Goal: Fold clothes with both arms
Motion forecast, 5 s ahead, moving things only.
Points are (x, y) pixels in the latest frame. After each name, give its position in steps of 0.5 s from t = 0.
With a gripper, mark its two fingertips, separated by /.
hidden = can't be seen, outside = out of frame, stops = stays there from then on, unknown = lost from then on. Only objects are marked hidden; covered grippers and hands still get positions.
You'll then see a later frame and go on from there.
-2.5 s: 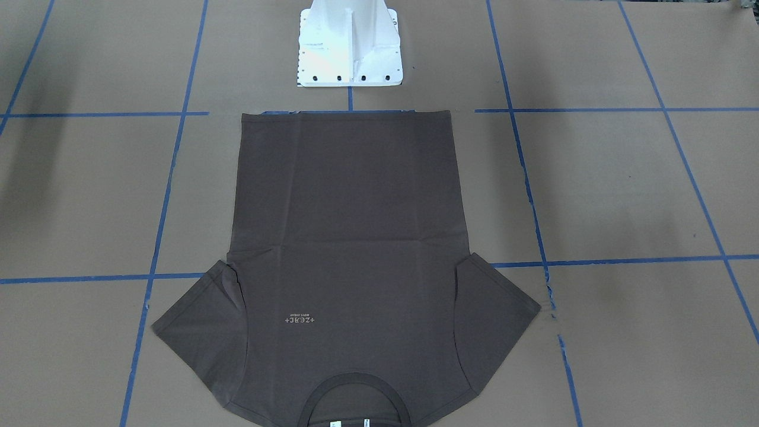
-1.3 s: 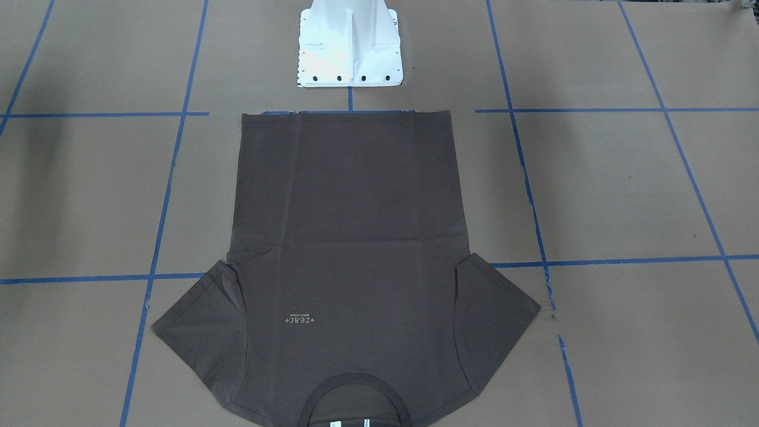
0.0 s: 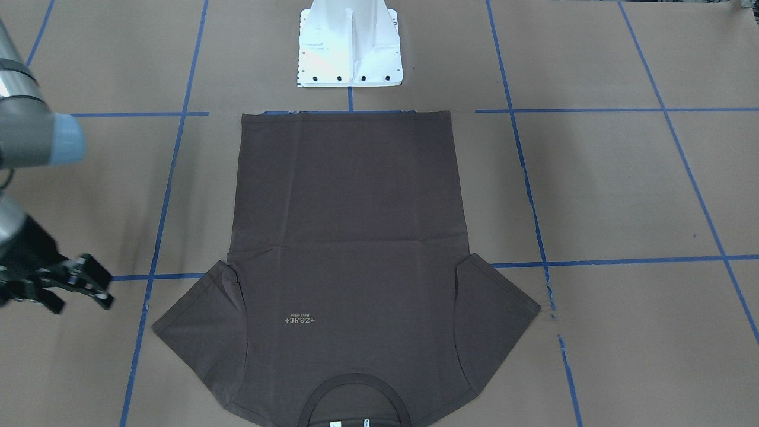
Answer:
robot's right gripper: (114, 304)/(67, 309) (168, 316)/(139, 317) (174, 318)/(147, 319) (176, 321)/(149, 322) (175, 325)/(148, 326) (172, 326)/(148, 327) (162, 328)/(159, 328) (183, 332)/(183, 332) (249, 324)/(249, 324) (274, 319)/(273, 319) (281, 325)/(258, 322)

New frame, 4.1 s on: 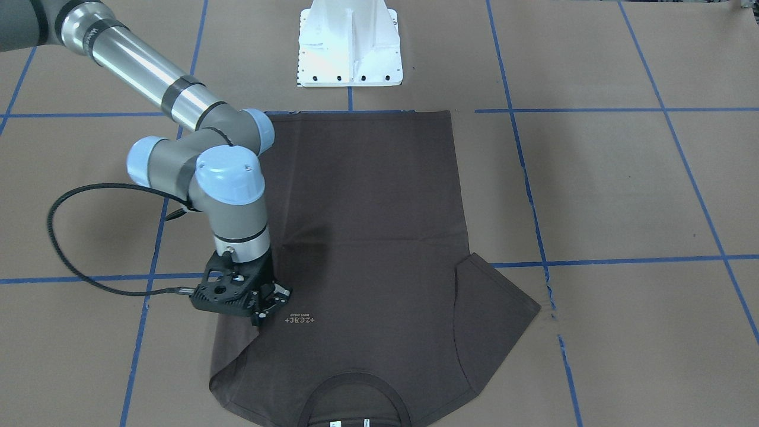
robot's left gripper: outside outside outside outside/(713, 205) (648, 270)/(604, 260) (572, 305)/(545, 302) (556, 313)/(530, 312) (549, 312)/(523, 311) (544, 311)/(520, 310) (536, 313)/(528, 313) (524, 315)/(523, 315)
robot's right gripper: (257, 322)/(256, 322) (275, 319)/(274, 319) (279, 326)/(249, 323) (185, 316)/(125, 320) (11, 294)/outside outside stops

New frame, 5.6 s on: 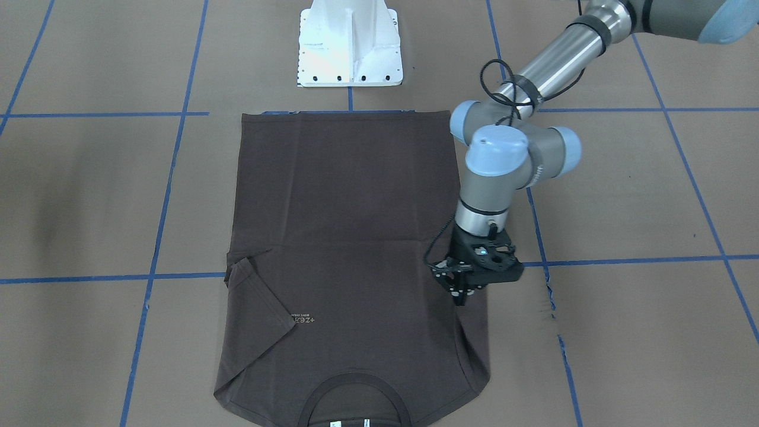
robot's left gripper: (462, 304)/(460, 304) (437, 301)/(436, 301) (449, 296)/(418, 296) (453, 250)/(408, 243) (441, 183)/(402, 174) (448, 128)/(415, 122) (446, 115)/(427, 115) (450, 115)/(432, 115) stops
robot's right gripper: outside outside outside (91, 212)/(39, 213) (196, 138)/(154, 135) (248, 107)/(214, 102) (255, 101)/(221, 97) stops

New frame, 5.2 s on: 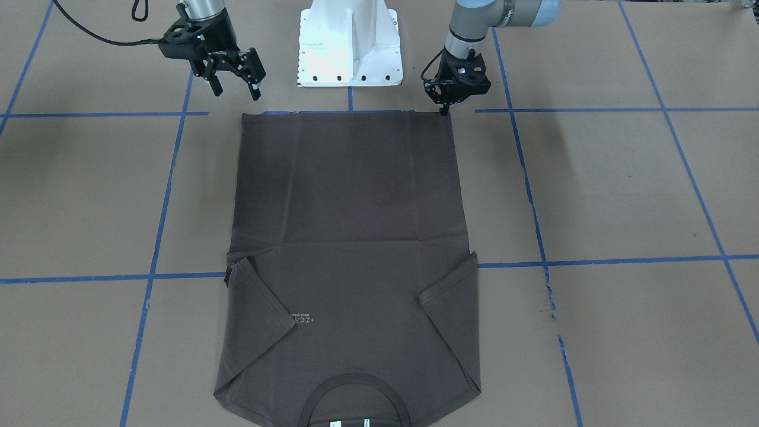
robot's right gripper: (257, 99)/(222, 96) (257, 99)/(222, 96) (257, 99)/(222, 96) (257, 99)/(222, 96) (257, 99)/(222, 96) (257, 99)/(222, 96) (259, 103)/(227, 98) (258, 108)/(239, 104) (256, 111)/(237, 108) (255, 113)/(236, 110) (252, 117)/(236, 114)

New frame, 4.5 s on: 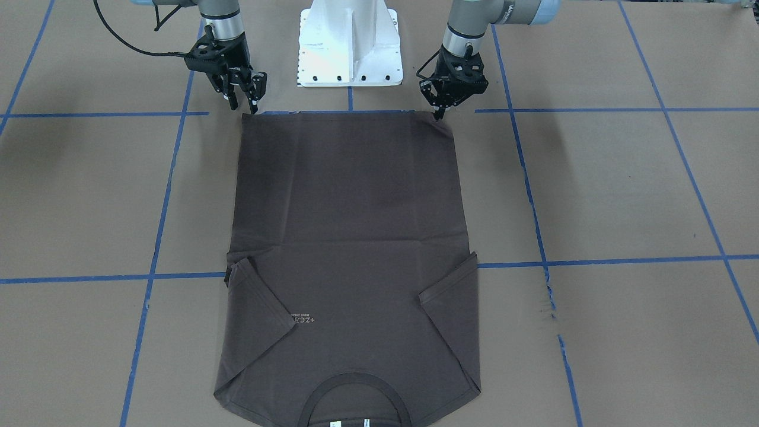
dark brown T-shirt: (349, 274) (349, 274) (349, 274) (349, 274) (348, 259) (347, 216) (345, 174) (347, 196) (349, 225) (350, 240) (350, 244)
robot's left gripper: (437, 119)/(437, 119) (438, 120)/(437, 120) (438, 120)/(437, 120) (438, 120)/(437, 120) (438, 119)/(437, 119) (441, 78)/(441, 78) (457, 16)/(457, 16) (461, 76)/(461, 76) (485, 171)/(485, 171) (483, 251)/(483, 251) (483, 284)/(482, 284)
robot's right gripper: (255, 113)/(236, 110) (252, 117)/(236, 113) (251, 119)/(237, 116) (251, 119)/(249, 119) (249, 122)/(248, 122) (241, 85)/(240, 85) (218, 17)/(217, 17) (216, 60)/(215, 59) (221, 167)/(220, 167) (217, 259)/(217, 259) (219, 292)/(218, 291)

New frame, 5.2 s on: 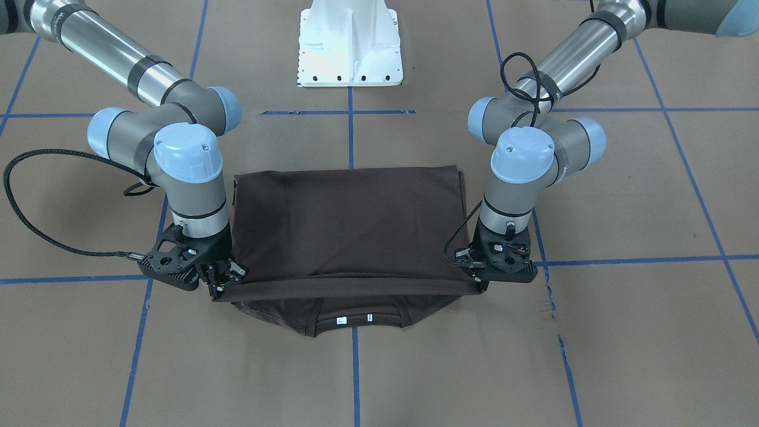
dark brown T-shirt: (350, 244) (350, 245) (351, 246) (351, 247) (351, 247) (351, 247) (363, 254) (381, 264) (401, 297) (412, 312) (415, 313)
robot's left gripper: (481, 287)/(481, 287) (492, 285)/(469, 281) (511, 225)/(469, 215) (480, 189)/(459, 186) (464, 177)/(445, 175) (457, 175)/(445, 174) (457, 177)/(456, 177) (507, 235)/(506, 234) (533, 336)/(532, 336) (540, 377)/(537, 377) (553, 354)/(519, 348)
robot's right gripper: (219, 294)/(217, 293) (232, 295)/(204, 288) (235, 291)/(188, 283) (232, 291)/(185, 283) (229, 290)/(182, 282) (228, 290)/(181, 282) (228, 290)/(181, 282) (229, 288)/(182, 280) (231, 285)/(183, 278) (236, 283)/(188, 275) (270, 280)/(226, 271)

